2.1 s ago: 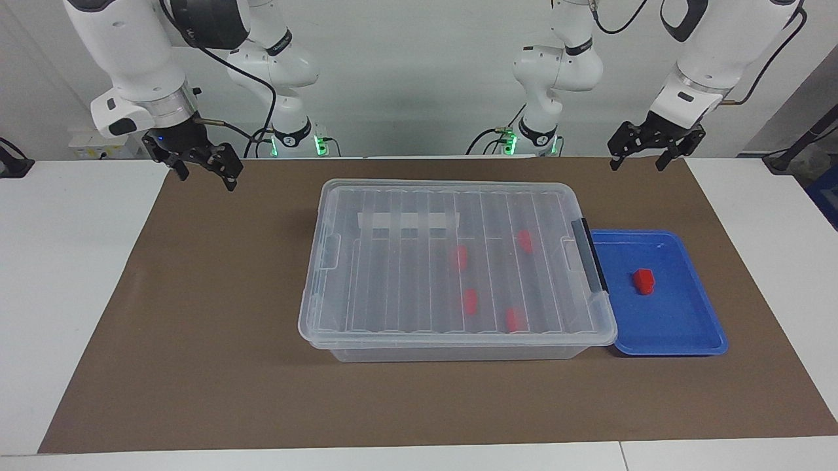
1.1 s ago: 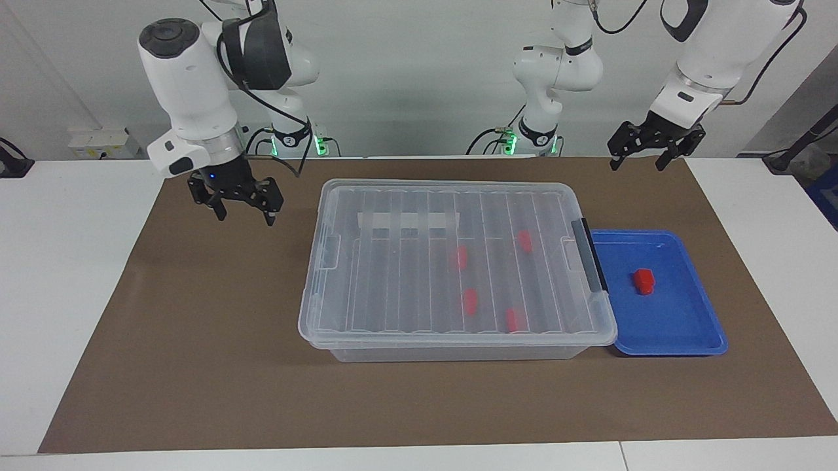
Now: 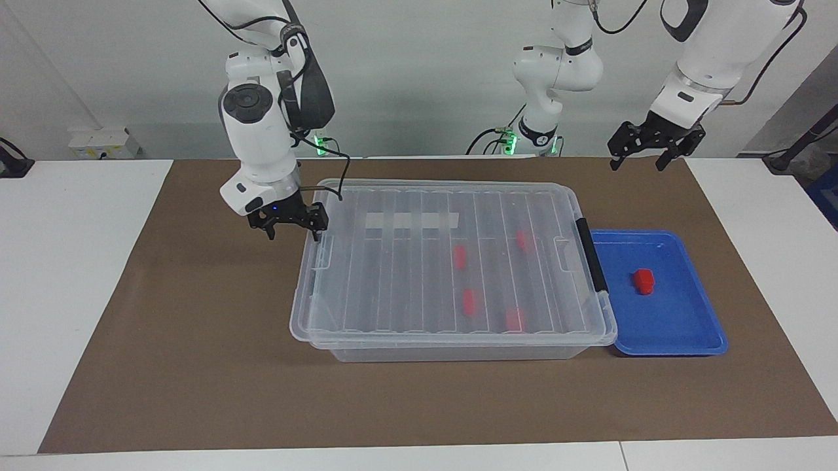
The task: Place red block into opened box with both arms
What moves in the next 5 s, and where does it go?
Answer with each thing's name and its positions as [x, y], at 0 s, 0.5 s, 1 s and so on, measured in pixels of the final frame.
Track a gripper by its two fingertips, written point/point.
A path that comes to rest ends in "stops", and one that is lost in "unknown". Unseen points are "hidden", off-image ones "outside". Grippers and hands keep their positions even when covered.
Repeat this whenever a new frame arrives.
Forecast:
clear plastic lid: [446, 259] [391, 259] [348, 259] [337, 259] stops
red block: [644, 281] [644, 281] [644, 281] [644, 281] [644, 281] [644, 281] [644, 281] [649, 277] [655, 269] [638, 243] [579, 247]
robot's left gripper: [616, 167]/[658, 167] [616, 167]/[658, 167] [615, 165]/[657, 165] [633, 167]/[674, 165] [654, 235]/[694, 232] [632, 271]/[667, 270] [633, 276]/[665, 276] [633, 281]/[651, 281] [643, 267]/[658, 268] [643, 232]/[657, 229] [551, 246]/[564, 240]
robot's right gripper: [274, 237]/[314, 238] [222, 243]/[264, 241] [174, 243]/[217, 239] [167, 243]/[210, 238] [165, 225]/[210, 226] [193, 193]/[238, 202] [194, 179]/[239, 188] stops

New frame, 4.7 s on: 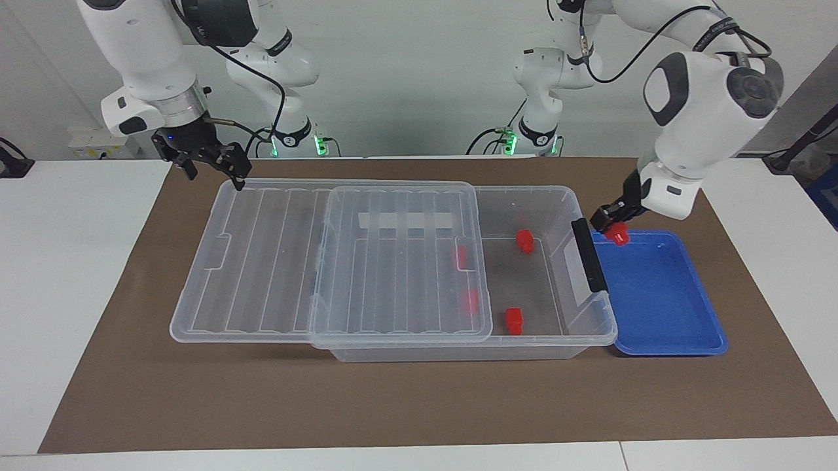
clear plastic lid: [339, 259] [339, 259] [339, 259] [339, 259] [339, 259] [340, 259] [364, 260] [407, 260] [443, 259] [452, 259] [452, 259]
red block: [617, 233] [547, 259] [522, 280] stops
robot's left gripper: [602, 232]/[615, 227] [527, 258]/[541, 254] [506, 284]/[518, 280] [510, 286]/[522, 281] [507, 286]/[528, 279] [532, 262]/[565, 248] [636, 168]/[677, 159] [672, 138]/[713, 133] [668, 155]/[709, 151] [660, 162]/[700, 158] [656, 163]/[697, 160]
robot's right gripper: [195, 176]/[239, 187] [188, 180]/[229, 190] [179, 208]/[184, 210] [180, 235]/[180, 235] [183, 246]/[184, 246] [191, 248]/[191, 248] [217, 252]/[217, 252] [263, 252]/[263, 252] [303, 247]/[303, 247] [306, 248]/[307, 248] [264, 241]/[277, 242]

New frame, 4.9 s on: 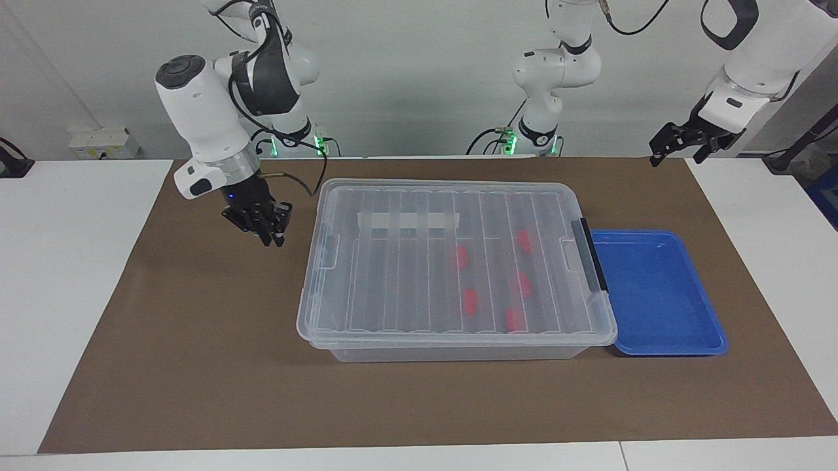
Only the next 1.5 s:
robot's right gripper: [272, 244]/[281, 244] [200, 208]/[241, 214] [174, 174]/[219, 182] [179, 174]/[224, 182]

